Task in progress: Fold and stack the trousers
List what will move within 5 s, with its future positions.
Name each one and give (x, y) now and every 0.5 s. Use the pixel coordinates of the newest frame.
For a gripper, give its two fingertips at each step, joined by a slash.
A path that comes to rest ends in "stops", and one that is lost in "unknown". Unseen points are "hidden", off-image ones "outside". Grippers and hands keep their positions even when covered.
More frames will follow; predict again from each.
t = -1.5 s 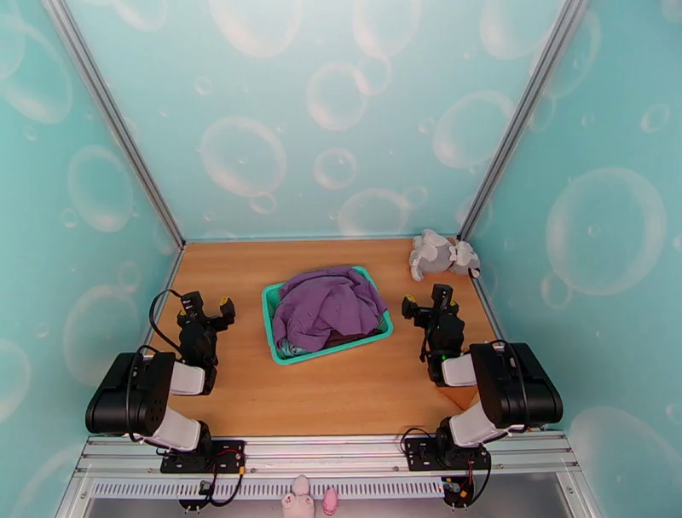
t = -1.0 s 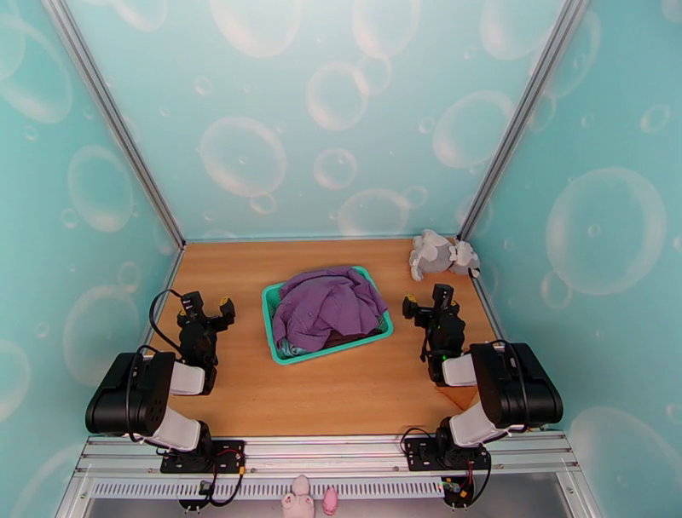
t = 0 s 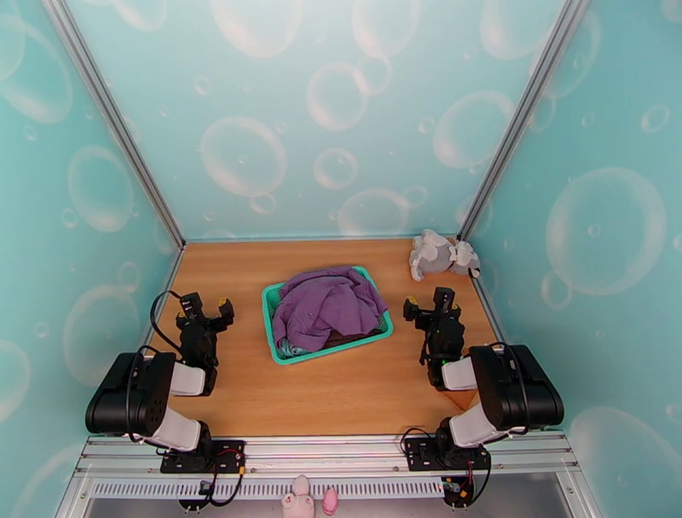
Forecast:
purple trousers: (327, 307) (327, 307) (327, 307) (328, 306) (325, 301) (308, 275) (292, 249) (175, 178) (121, 190) (168, 256) (230, 317)
left gripper: (181, 312)/(224, 301) (238, 300)/(277, 301) (295, 288)/(330, 301) (321, 293)/(341, 302) (327, 289)/(334, 292) (292, 235)/(298, 237) (256, 181)/(262, 182) (60, 102)/(70, 98) (10, 83)/(19, 81) (119, 184)/(127, 184) (209, 288)/(215, 290)
right gripper: (411, 300)/(456, 305) (399, 303)/(443, 309) (387, 306)/(431, 313) (384, 306)/(428, 313) (383, 305)/(428, 312) (382, 305)/(427, 312) (382, 306)/(426, 312) (370, 311)/(411, 310) (369, 311)/(410, 309) (352, 323)/(387, 310) (323, 336)/(349, 316)

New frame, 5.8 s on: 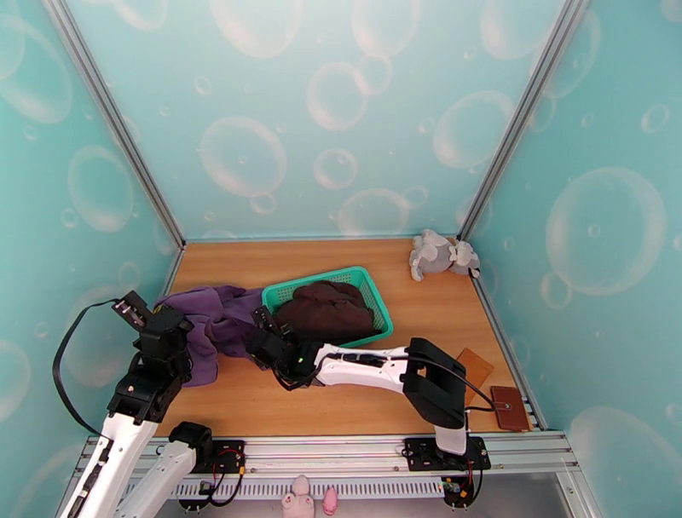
green plastic basket: (326, 316) (326, 316) (326, 315) (327, 314) (331, 309) (339, 298) (357, 275) (350, 256) (348, 250) stops
dark brown trousers: (325, 314) (325, 314) (325, 314) (326, 313) (330, 307) (338, 296) (354, 271) (348, 253) (346, 247) stops
left gripper: (166, 308)/(172, 310) (166, 308)/(172, 310) (166, 308)/(172, 310) (167, 308)/(172, 310) (169, 308)/(174, 310) (171, 308)/(176, 310) (172, 307)/(177, 309) (173, 306)/(179, 308) (174, 304)/(180, 307) (176, 303)/(181, 305) (177, 300)/(182, 302)
right gripper: (254, 356)/(269, 331) (256, 354)/(271, 331) (262, 347)/(272, 334) (265, 345)/(270, 340) (270, 339)/(274, 335) (280, 326)/(284, 322) (302, 296)/(306, 292) (296, 274)/(301, 271) (297, 266)/(302, 264) (286, 259)/(309, 256) (280, 256)/(317, 253)

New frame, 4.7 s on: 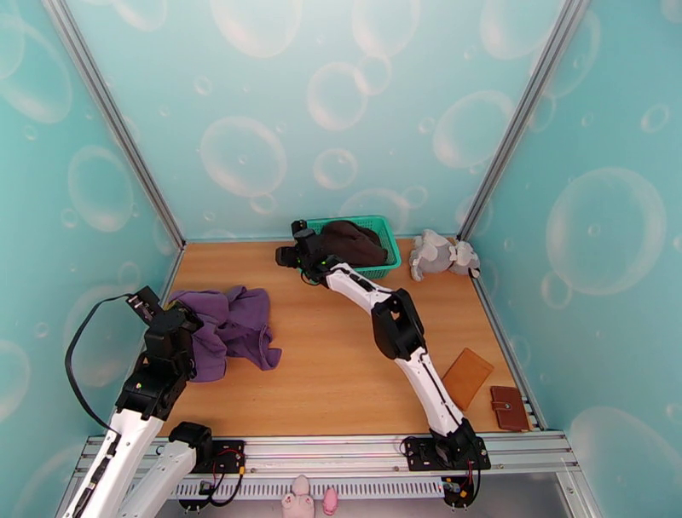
purple trousers: (220, 329) (218, 327) (244, 333) (269, 339) (294, 344) (300, 337) (306, 330) (307, 328) (307, 328) (316, 328) (332, 327)
left gripper: (177, 303)/(182, 305) (177, 297)/(182, 300) (201, 306)/(215, 312) (225, 314)/(248, 324) (249, 322)/(280, 337) (240, 325)/(271, 342) (231, 328)/(261, 347) (242, 326)/(273, 344) (249, 326)/(281, 343) (252, 322)/(283, 338) (255, 315)/(286, 329)
right gripper: (278, 256)/(313, 253) (281, 256)/(319, 253) (298, 301)/(325, 298) (315, 347)/(331, 343) (331, 392)/(337, 388) (343, 365)/(362, 359) (354, 338)/(387, 331) (358, 357)/(386, 344) (364, 365)/(377, 356) (380, 340)/(387, 337) (403, 302)/(410, 300)

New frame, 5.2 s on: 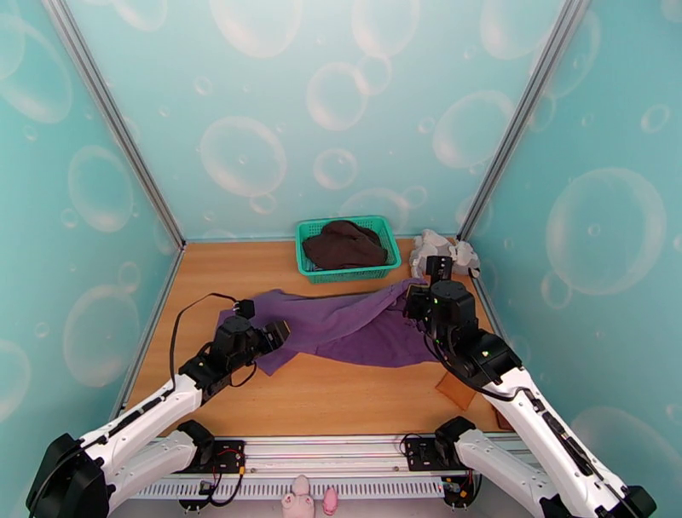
purple trousers: (339, 326) (343, 322) (349, 317) (352, 313) (331, 291) (325, 291) (332, 307) (337, 321) (359, 346) stops
left gripper: (256, 312)/(287, 325) (242, 320)/(275, 334) (235, 321)/(267, 336) (232, 322)/(248, 330) (193, 281)/(199, 284) (178, 289)/(185, 291) (190, 317)/(208, 324) (199, 324)/(234, 339) (189, 321)/(222, 323) (211, 326)/(236, 340) (219, 319)/(235, 330)
right gripper: (412, 287)/(419, 285) (409, 274)/(416, 272) (409, 260)/(415, 258) (410, 251)/(416, 249) (412, 234)/(419, 232) (422, 242)/(429, 240) (440, 260)/(446, 258) (459, 272)/(466, 270) (483, 280)/(489, 277) (479, 279)/(486, 275) (476, 278)/(482, 275)

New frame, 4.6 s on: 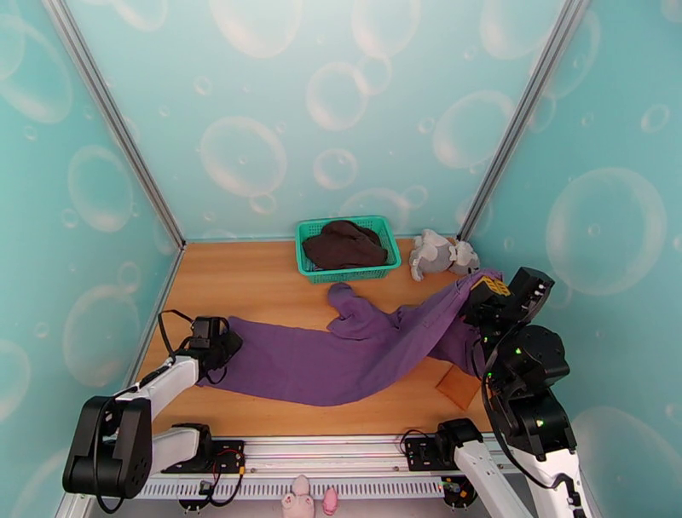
left gripper: (215, 327)/(239, 343) (221, 317)/(234, 326) (235, 327)/(242, 331) (262, 327)/(269, 331) (265, 329)/(277, 337) (240, 330)/(263, 346) (241, 325)/(266, 339) (255, 335)/(278, 352) (267, 332)/(289, 349) (274, 333)/(294, 350) (281, 341)/(291, 351)

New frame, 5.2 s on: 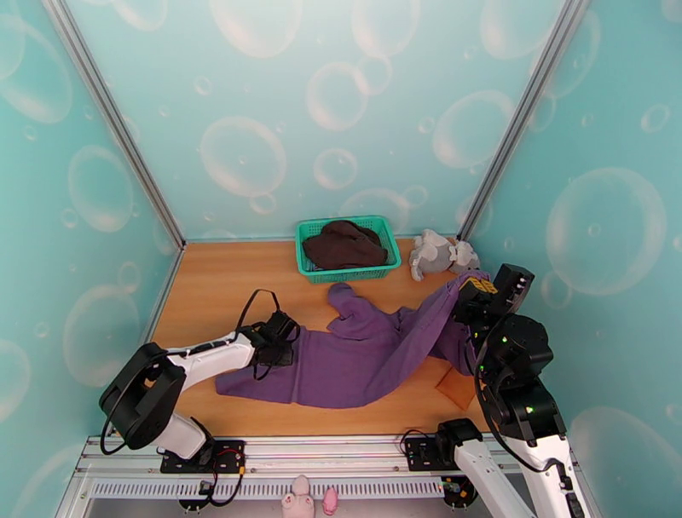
purple trousers: (361, 351) (358, 352) (345, 355) (326, 359) (308, 364) (305, 367) (305, 368) (304, 365) (299, 360) (290, 355) (288, 355)
left gripper: (283, 344)/(290, 351) (256, 336)/(261, 341) (204, 325)/(209, 329) (177, 331)/(184, 334) (155, 339)/(167, 342) (213, 288)/(236, 297) (291, 283)/(310, 298) (311, 282)/(322, 291) (310, 271)/(316, 275) (302, 259)/(308, 262) (299, 259)/(306, 262)
right gripper: (467, 279)/(473, 276) (465, 281)/(471, 277) (463, 288)/(469, 285) (457, 304)/(464, 301) (441, 320)/(448, 317) (449, 323)/(486, 333) (427, 322)/(469, 331) (420, 318)/(462, 325) (418, 315)/(458, 322) (410, 323)/(447, 328) (403, 334)/(437, 336)

